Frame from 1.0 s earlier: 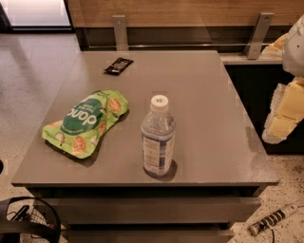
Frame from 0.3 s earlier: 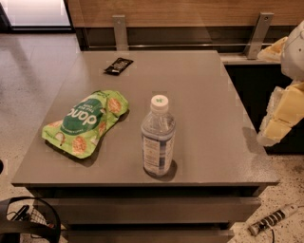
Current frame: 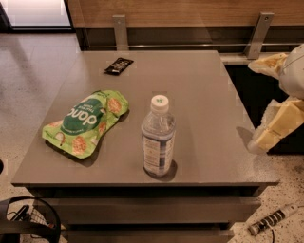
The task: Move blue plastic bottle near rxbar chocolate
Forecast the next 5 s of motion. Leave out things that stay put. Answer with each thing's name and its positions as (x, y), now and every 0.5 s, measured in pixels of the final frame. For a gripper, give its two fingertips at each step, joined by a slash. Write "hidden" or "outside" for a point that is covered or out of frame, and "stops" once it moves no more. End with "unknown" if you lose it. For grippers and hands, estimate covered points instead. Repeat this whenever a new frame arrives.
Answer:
clear plastic bottle with blue label: (158, 138) (158, 138) (158, 138) (158, 138) (158, 138) (158, 138) (154, 133) (150, 128) (149, 128) (154, 121) (164, 95)
robot gripper: (249, 66)/(251, 149) (230, 76)/(232, 158) (210, 79)/(209, 160) (191, 82)/(192, 162) (174, 89)/(177, 164) (161, 96)/(163, 160) (153, 104)/(151, 147) (149, 109)/(145, 139) (148, 109)/(144, 139) (153, 102)/(149, 133) (163, 78)/(159, 105)

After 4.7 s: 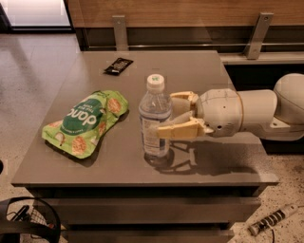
clear plastic bottle with blue label: (156, 118) (169, 84) (182, 50) (185, 25) (169, 20) (154, 31) (147, 39) (142, 46) (139, 47) (136, 47) (135, 47)
robot gripper: (154, 100)/(151, 131) (168, 66)/(163, 93) (181, 33)/(176, 54) (184, 10)/(178, 27) (168, 9)/(161, 21) (152, 21)/(146, 33) (144, 30)/(138, 41) (140, 37)/(133, 47) (137, 39)/(129, 49) (134, 40)/(126, 50) (134, 40)/(126, 50)

